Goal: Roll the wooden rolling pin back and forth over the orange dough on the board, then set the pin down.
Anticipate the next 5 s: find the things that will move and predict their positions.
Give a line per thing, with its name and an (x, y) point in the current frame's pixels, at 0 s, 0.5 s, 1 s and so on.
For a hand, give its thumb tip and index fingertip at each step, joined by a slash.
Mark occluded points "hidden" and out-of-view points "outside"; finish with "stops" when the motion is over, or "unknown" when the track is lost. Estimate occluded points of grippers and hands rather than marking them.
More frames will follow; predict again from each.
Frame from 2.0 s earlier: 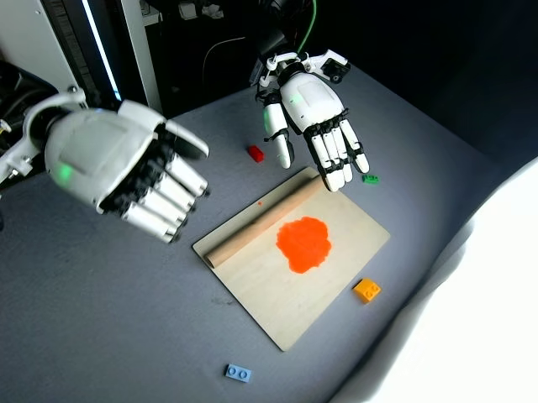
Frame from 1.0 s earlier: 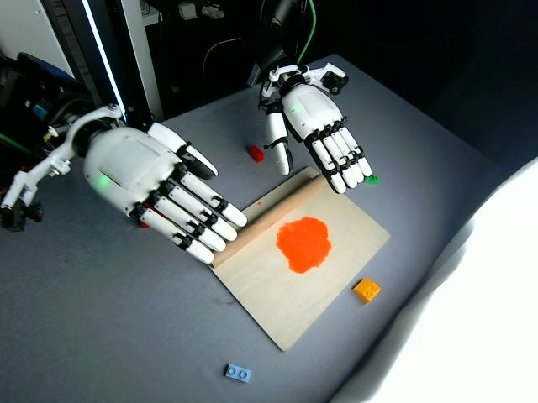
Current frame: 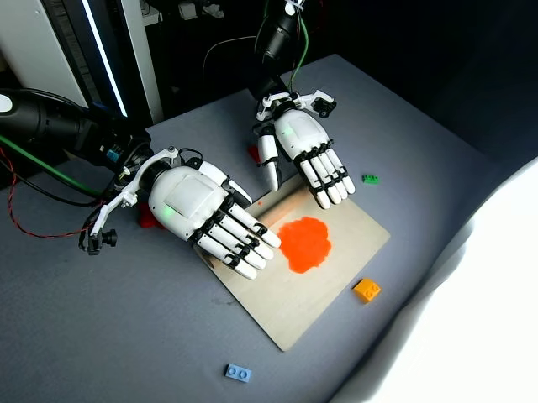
wooden rolling pin: (266, 221) (266, 221) (266, 221) (266, 221) (269, 222) (271, 224) (273, 228) (276, 230) (279, 234) (283, 238) (288, 242)
left robot hand: (251, 204)/(279, 244) (255, 208)/(283, 249) (256, 211)/(284, 250) (257, 213)/(286, 252) (258, 217)/(286, 256) (258, 222)/(287, 260) (261, 226)/(290, 264) (263, 229)/(294, 268) (265, 232)/(295, 271) (268, 234)/(298, 275) (269, 240)/(298, 282)
right robot hand: (275, 191)/(326, 208) (271, 195)/(320, 213) (274, 199)/(323, 217) (277, 201)/(326, 218) (278, 204)/(326, 222) (279, 207)/(325, 227) (280, 212)/(330, 231) (285, 214)/(334, 233) (288, 218)/(338, 237) (291, 222)/(342, 241) (293, 225)/(346, 244)

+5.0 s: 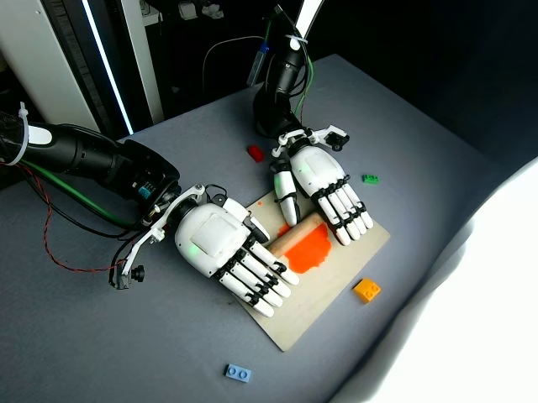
wooden rolling pin: (288, 242) (292, 246) (296, 250) (299, 254) (302, 257) (304, 260) (307, 263) (310, 266) (312, 269) stops
left robot hand: (269, 240)/(298, 282) (272, 244)/(302, 288) (277, 249)/(306, 295) (281, 254)/(310, 301) (283, 258)/(312, 306) (285, 261)/(314, 311) (286, 266)/(316, 317) (289, 269)/(319, 321) (292, 271)/(321, 324) (295, 271)/(323, 326) (296, 273)/(320, 325)
right robot hand: (293, 225)/(346, 244) (298, 230)/(351, 249) (301, 234)/(355, 254) (304, 238)/(358, 258) (306, 241)/(361, 261) (309, 243)/(365, 265) (312, 246)/(368, 268) (315, 249)/(371, 272) (318, 251)/(374, 275) (321, 253)/(378, 277) (322, 253)/(373, 278)

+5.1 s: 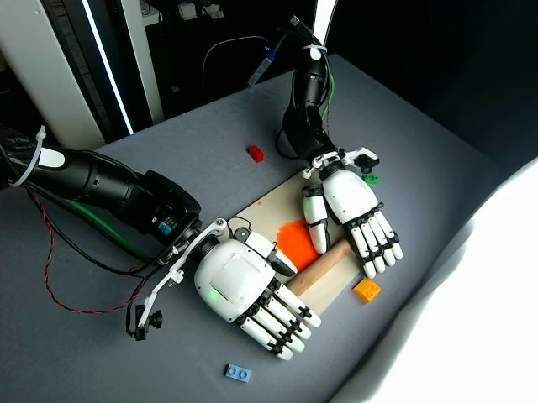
wooden rolling pin: (314, 272) (313, 271) (310, 269) (308, 268) (305, 266) (301, 263) (297, 259) (292, 253) (288, 249) (284, 246) (280, 243)
left robot hand: (297, 273)/(319, 325) (298, 271)/(318, 323) (294, 267)/(314, 317) (291, 262)/(311, 311) (288, 258)/(307, 307) (285, 253)/(305, 301) (280, 248)/(301, 295) (276, 244)/(296, 289) (273, 241)/(293, 286) (271, 238)/(290, 282) (268, 234)/(288, 279)
right robot hand: (322, 253)/(372, 278) (323, 250)/(369, 275) (322, 246)/(367, 271) (321, 241)/(365, 266) (318, 236)/(361, 261) (314, 230)/(358, 256) (310, 225)/(353, 251) (305, 218)/(349, 244) (302, 211)/(345, 237) (300, 207)/(341, 233) (294, 201)/(335, 228)

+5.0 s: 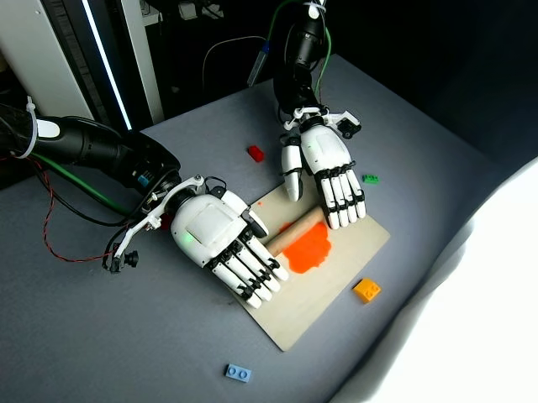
wooden rolling pin: (280, 243) (277, 240) (274, 238) (273, 237) (272, 236) (271, 235) (271, 235) (270, 232) (268, 227) stops
left robot hand: (268, 234)/(288, 279) (266, 233)/(286, 278) (266, 233)/(284, 276) (263, 232)/(281, 275) (261, 231)/(279, 274) (261, 230)/(278, 273) (261, 228)/(279, 271) (261, 226)/(280, 269) (262, 224)/(281, 267) (266, 226)/(287, 270) (270, 227)/(294, 272)
right robot hand: (294, 201)/(335, 228) (293, 198)/(332, 226) (287, 195)/(324, 224) (285, 191)/(322, 221) (283, 187)/(320, 218) (282, 185)/(319, 216) (279, 184)/(316, 215) (277, 183)/(314, 214) (279, 182)/(316, 214) (287, 183)/(325, 216) (294, 184)/(335, 219)

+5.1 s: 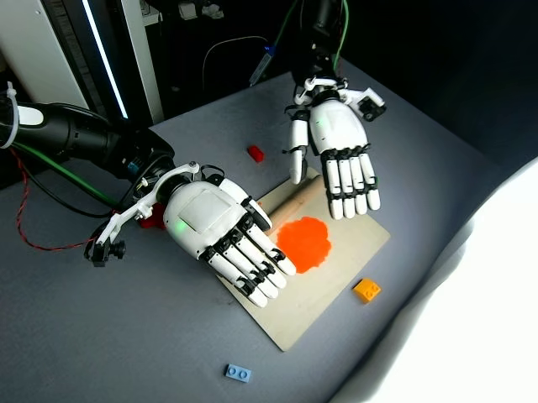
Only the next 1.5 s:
left robot hand: (271, 228)/(295, 273) (267, 245)/(287, 291) (264, 262)/(279, 310) (262, 272)/(274, 321)
right robot hand: (296, 184)/(337, 219) (292, 173)/(326, 206) (289, 163)/(316, 192) (287, 156)/(309, 184)

